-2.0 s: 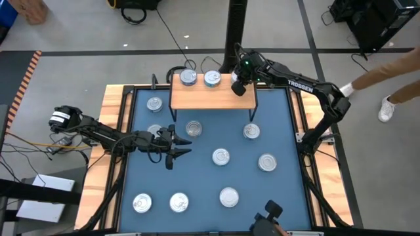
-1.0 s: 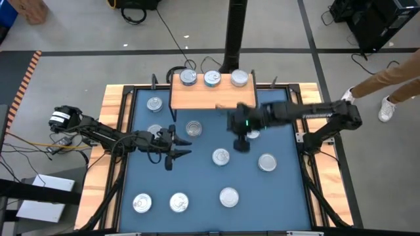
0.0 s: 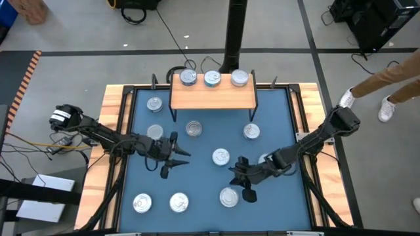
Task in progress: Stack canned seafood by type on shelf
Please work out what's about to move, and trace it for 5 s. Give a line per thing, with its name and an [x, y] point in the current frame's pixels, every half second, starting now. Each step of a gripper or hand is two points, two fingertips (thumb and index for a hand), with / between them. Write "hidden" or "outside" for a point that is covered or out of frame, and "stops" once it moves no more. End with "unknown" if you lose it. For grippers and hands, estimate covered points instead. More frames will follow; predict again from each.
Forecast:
silver seafood can with pale label: [229, 197] [230, 195] [231, 189] [232, 183] [230, 182] [227, 182] [226, 182] [226, 182] [224, 182] stops
robot's left gripper: [191, 156]/[189, 163] [192, 159]/[191, 164] [192, 159]/[191, 164] [199, 167]/[199, 170] [209, 179]/[209, 179] [218, 181]/[215, 185] [218, 180]/[214, 183] stops
robot's right gripper: [230, 186]/[230, 186] [230, 191]/[230, 191] [231, 178]/[231, 178] [231, 176]/[231, 176] [245, 182]/[245, 181] [238, 183]/[238, 183] [234, 184]/[234, 183] [238, 186]/[238, 186] [233, 185]/[233, 185] stops

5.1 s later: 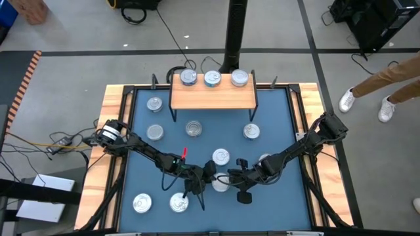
silver seafood can with pale label: [221, 182] [222, 178] [223, 174] [225, 172] [227, 170] [229, 168] [229, 168] [229, 167] [228, 165] stops
silver seafood can with teal label: [221, 157] [221, 156] [221, 155] [220, 154] [220, 153] [220, 152] [220, 152] [219, 150] stops
human hand: outside outside outside outside outside outside outside [400, 20]/[397, 26] [402, 29]/[399, 37] outside outside
robot's left gripper: [216, 178]/[212, 181] [215, 179]/[213, 180] [217, 178]/[217, 178] [220, 178]/[220, 178] [226, 174]/[226, 174] [223, 175]/[223, 176] [224, 170]/[221, 173] [223, 172]/[223, 172] [228, 172]/[228, 172] [232, 168]/[232, 168] [233, 168]/[233, 168]
robot's right gripper: [231, 184]/[231, 184] [233, 186]/[232, 183] [235, 188]/[234, 184] [236, 182]/[235, 174] [235, 182]/[235, 170] [234, 182]/[234, 170] [233, 183]/[233, 171] [234, 183]/[234, 172] [235, 178]/[234, 166] [234, 173]/[234, 161] [233, 169]/[233, 161]

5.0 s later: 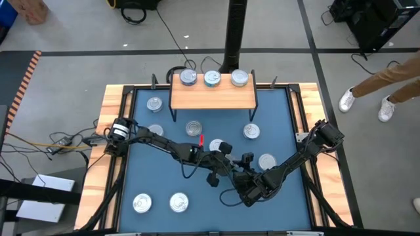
silver seafood can with pale label: [229, 163] [231, 159] [234, 155] [236, 151] [235, 149] [234, 147] [234, 150] [232, 157] [223, 167] [217, 172] [215, 176]
robot's left gripper: [233, 168]/[233, 168] [231, 165]/[230, 166] [231, 155]/[229, 159] [232, 154]/[229, 158] [231, 154]/[229, 157] [232, 153]/[232, 154] [234, 144]/[234, 144] [229, 160]/[229, 160] [219, 169]/[219, 169] [218, 174]/[215, 177] [212, 174]/[208, 178]
robot's right gripper: [233, 169]/[233, 161] [233, 166]/[233, 162] [240, 173]/[240, 169] [243, 175]/[243, 171] stops

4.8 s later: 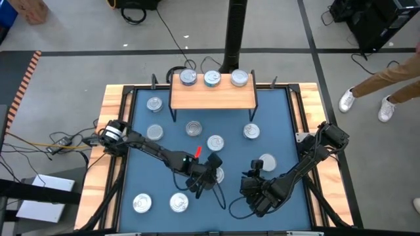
silver seafood can with pale label: [215, 175] [214, 176] [213, 177] [217, 174] [218, 172] [220, 170] [221, 170] [223, 167] stops
robot's left gripper: [216, 172]/[211, 177] [212, 176]/[207, 181] [210, 176]/[205, 181] [210, 175]/[206, 178] [213, 175]/[209, 178] [213, 175]/[213, 175] [217, 176]/[216, 176] [220, 174]/[220, 174] [222, 174]/[222, 174] [224, 175]/[224, 176] [224, 171]/[221, 178]
robot's right gripper: [243, 177]/[243, 173] [242, 177]/[243, 173] [242, 177]/[242, 173] [240, 176]/[241, 172] [240, 177]/[240, 173] [239, 178]/[239, 174] [234, 184]/[233, 178] [230, 180]/[231, 169] [227, 175]/[228, 165] stops

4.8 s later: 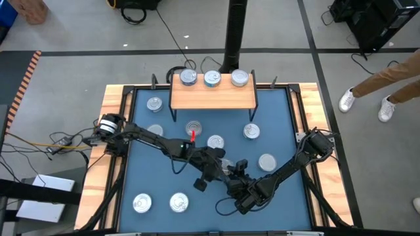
silver seafood can with pale label: [225, 168] [225, 165] [225, 151] [227, 124] [231, 101] [235, 82] [237, 75] stops
robot's left gripper: [225, 174]/[222, 179] [219, 163]/[216, 172] [206, 153]/[205, 161] [203, 143]/[202, 151] stops
robot's right gripper: [228, 173]/[228, 168] [230, 172]/[230, 167] [230, 159]/[229, 154] [232, 131]/[231, 126] [237, 100]/[237, 95] [238, 82]/[238, 76] [239, 82]/[239, 76] [241, 80]/[242, 74] [242, 82]/[242, 74] stops

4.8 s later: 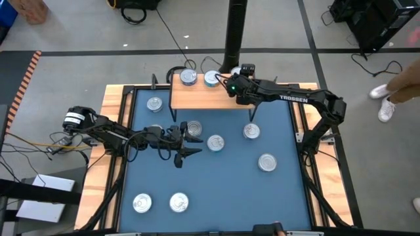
silver pull-tab seafood can: [178, 203] [178, 203] [178, 203] [178, 203] [178, 203] [178, 203] [178, 203] [178, 203] [179, 203] [186, 193] [191, 184]
robot's left gripper: [203, 142]/[202, 150] [203, 143]/[202, 151] [203, 143]/[202, 151] [203, 143]/[202, 151] [202, 149]/[202, 149] [199, 162]/[199, 162] [187, 187]/[187, 187] [177, 198]/[177, 198] [180, 199]/[180, 199] [187, 189]/[187, 189] [194, 179]/[194, 179]
robot's right gripper: [241, 85]/[242, 73] [242, 86]/[245, 75] [242, 87]/[245, 75] [242, 93]/[246, 84] [232, 115]/[232, 114] [227, 143]/[227, 143] [231, 154]/[231, 154] stops

